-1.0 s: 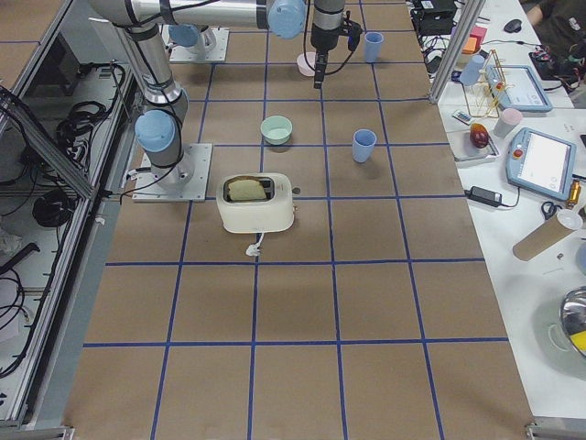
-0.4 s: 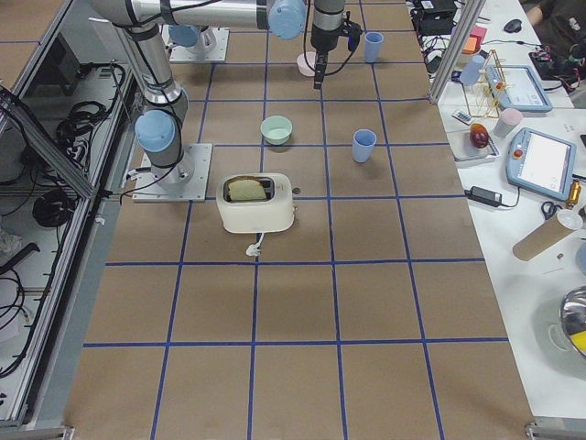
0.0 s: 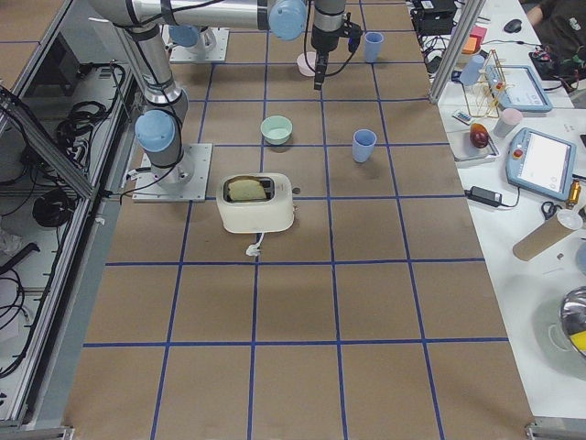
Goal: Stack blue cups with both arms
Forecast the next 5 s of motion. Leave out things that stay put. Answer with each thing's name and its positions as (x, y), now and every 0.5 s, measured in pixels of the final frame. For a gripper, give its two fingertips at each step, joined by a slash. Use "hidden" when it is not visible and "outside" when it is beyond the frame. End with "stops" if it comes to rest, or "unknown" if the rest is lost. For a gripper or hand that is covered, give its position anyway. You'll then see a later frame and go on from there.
blue cup: (363, 146) (363, 146) (363, 146) (363, 146) (363, 146) (363, 146) (363, 146) (367, 139) (372, 130) (374, 112) (368, 82)
blue cup: (373, 47) (373, 47) (373, 47) hidden hidden hidden (371, 70) hidden hidden (363, 91) (363, 91)
left gripper: (318, 90)/(318, 84) (322, 94)/(322, 88) (326, 98)/(326, 92) (347, 109)/(347, 103) (356, 125)/(356, 118) (361, 143)/(360, 135) (364, 157)/(363, 150) (366, 149)/(365, 144) (371, 136)/(370, 132) (373, 116)/(372, 113) (365, 84)/(365, 82)
right gripper: outside outside (376, 38)/(375, 33) (375, 47)/(374, 42) (374, 54)/(373, 50) (373, 62)/(373, 58) (371, 71)/(371, 68) (358, 61)/(358, 58) (341, 35)/(341, 31) (331, 19)/(331, 15) outside

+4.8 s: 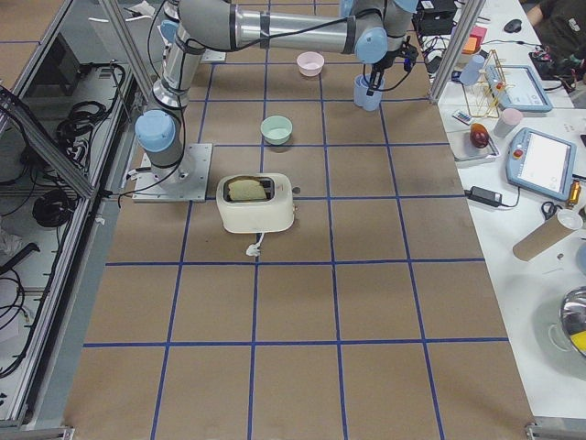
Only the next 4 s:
blue cup: (373, 93) (360, 64) (361, 66) (362, 69) (363, 73) (364, 78) stops
left gripper: (370, 95)/(370, 93) (356, 66)/(356, 64) (357, 69)/(357, 66) (359, 71)/(359, 68) (360, 73)/(360, 69) (363, 75)/(362, 70) (361, 77)/(360, 71) (344, 82)/(343, 76) (326, 87)/(326, 81)

